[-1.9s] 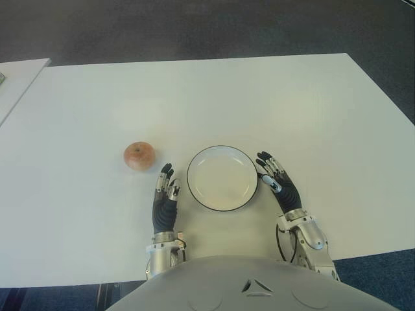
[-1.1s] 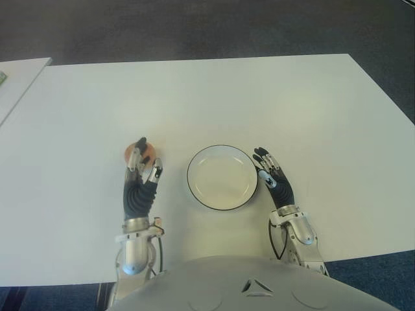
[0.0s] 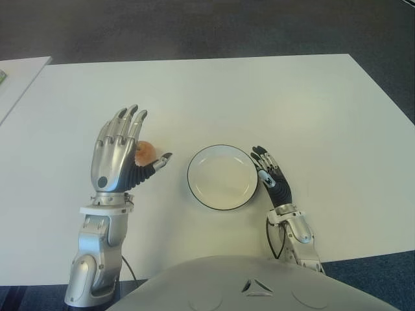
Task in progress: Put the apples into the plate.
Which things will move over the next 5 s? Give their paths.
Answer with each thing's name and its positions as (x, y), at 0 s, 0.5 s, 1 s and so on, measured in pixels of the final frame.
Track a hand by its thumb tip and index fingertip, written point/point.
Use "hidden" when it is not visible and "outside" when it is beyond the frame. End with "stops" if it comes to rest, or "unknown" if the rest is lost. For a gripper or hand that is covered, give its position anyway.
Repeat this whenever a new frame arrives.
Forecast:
left robot hand: (171, 154)/(146, 111) (158, 155)/(144, 111) (153, 156)/(141, 114) (148, 158)/(138, 119) (144, 160)/(135, 123) (144, 162)/(133, 128) (147, 165)/(135, 130) (150, 164)/(138, 131) (152, 164)/(140, 132) (154, 163)/(142, 133) (158, 161)/(145, 131)

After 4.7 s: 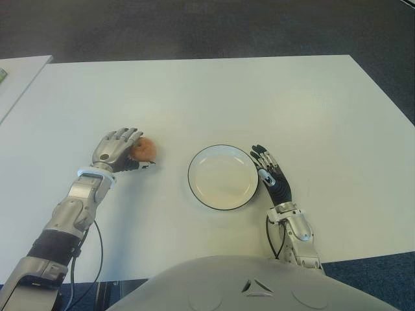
red apple: (141, 151) (142, 149) (144, 148) (146, 146) (147, 144) (147, 141) (147, 140) (146, 141) (146, 141) (144, 137) (144, 115)
left robot hand: (155, 163)/(143, 133) (159, 160)/(147, 130) (164, 157)/(151, 127) (169, 154)/(155, 124) (171, 152)/(156, 122) (171, 148)/(156, 128) (171, 146)/(154, 128) (171, 148)/(153, 130) (171, 148)/(153, 130) (170, 144)/(152, 125) (172, 128)/(153, 102)
right robot hand: (256, 165)/(258, 145) (257, 165)/(260, 145) (258, 165)/(262, 146) (259, 165)/(265, 146) (261, 170)/(267, 147) (267, 169)/(273, 148) (268, 165)/(278, 148) (270, 165)/(281, 148) stops

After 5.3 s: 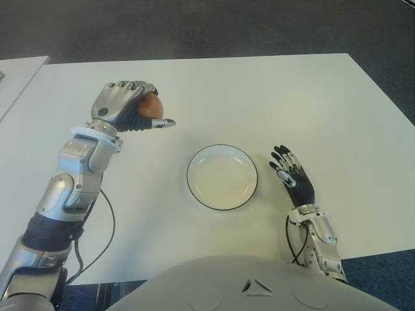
red apple: (147, 107) (174, 119) (201, 130) (214, 139) (223, 146) (227, 150) (226, 152) (225, 159) (223, 168) (222, 172) (222, 173)
left robot hand: (175, 123)/(157, 93) (201, 136)/(185, 105) (227, 150)/(214, 117) (239, 159)/(226, 125) (247, 167)/(235, 133) (251, 169)/(239, 137) (249, 171)/(238, 139) (248, 177)/(237, 147) (245, 187)/(235, 156) (244, 191)/(234, 160) (244, 191)/(234, 161)

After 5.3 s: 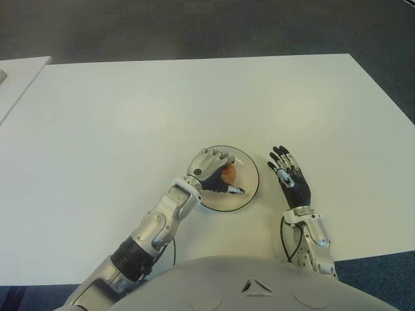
red apple: (222, 174) (223, 175) (223, 178) (223, 178) (220, 177) stops
left robot hand: (244, 192)/(233, 161) (246, 194)/(237, 160) (247, 196)/(241, 157) (247, 196)/(243, 154) (243, 184)/(235, 143) (229, 164)/(213, 124) (192, 153)/(172, 126) (175, 148)/(166, 131) (171, 160)/(166, 143) (164, 169)/(162, 153) (168, 173)/(164, 154)

